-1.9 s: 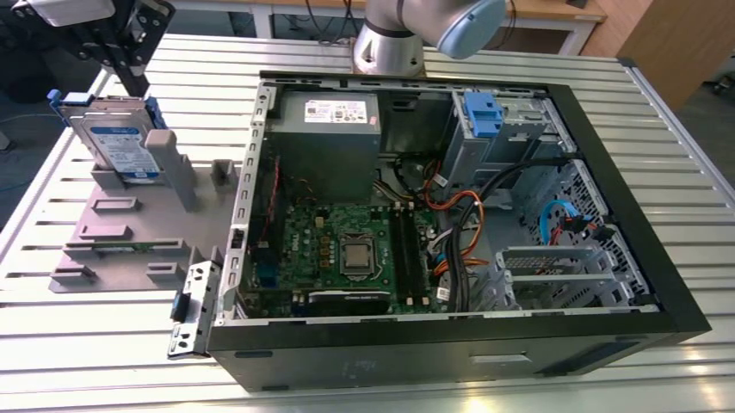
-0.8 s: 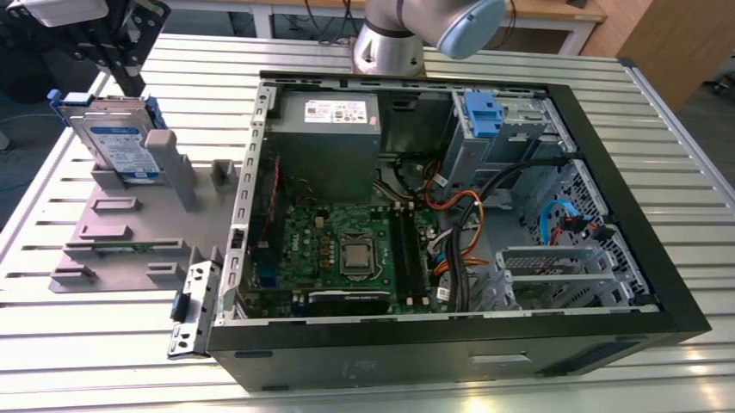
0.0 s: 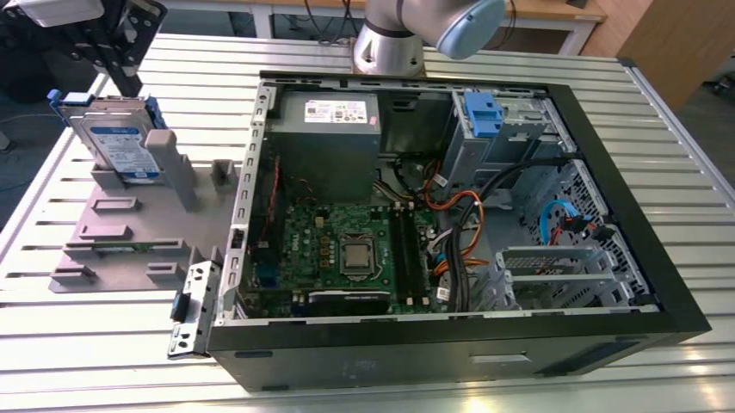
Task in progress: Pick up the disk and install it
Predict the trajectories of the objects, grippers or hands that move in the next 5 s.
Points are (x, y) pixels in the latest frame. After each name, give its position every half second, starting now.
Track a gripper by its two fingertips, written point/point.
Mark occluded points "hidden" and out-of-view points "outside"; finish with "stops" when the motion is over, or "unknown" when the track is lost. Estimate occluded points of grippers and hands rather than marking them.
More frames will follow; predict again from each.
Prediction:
gripper: (149, 112)/(149, 112) (147, 112)/(147, 112) (146, 112)/(146, 112) (145, 112)/(144, 112) (143, 113)/(143, 113) (140, 113)/(140, 113) (138, 113)/(138, 113) (136, 113)/(136, 113) stops

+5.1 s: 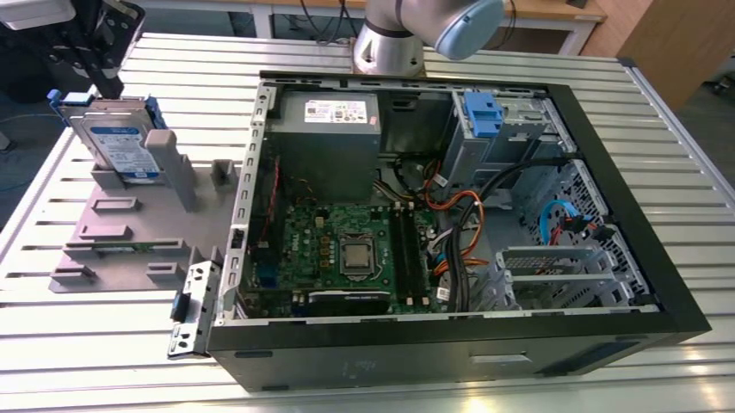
gripper: (131, 115)/(131, 115) (129, 115)/(129, 115) (128, 115)/(128, 115) (127, 115)/(126, 115) (125, 116)/(125, 116) (123, 116)/(123, 116) (121, 116)/(121, 116) (119, 117)/(118, 117) (116, 117)/(116, 117) (113, 118)/(113, 118) (109, 118)/(109, 118)

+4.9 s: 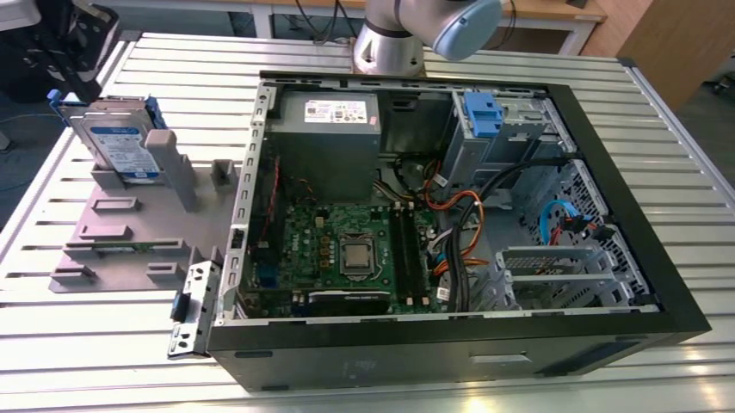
gripper: (110, 118)/(109, 118) (107, 119)/(107, 119) (105, 121)/(105, 121) (104, 123)/(104, 123) (104, 125)/(103, 125) (103, 127)/(103, 127) (104, 129)/(104, 129) (104, 131)/(104, 131) stops

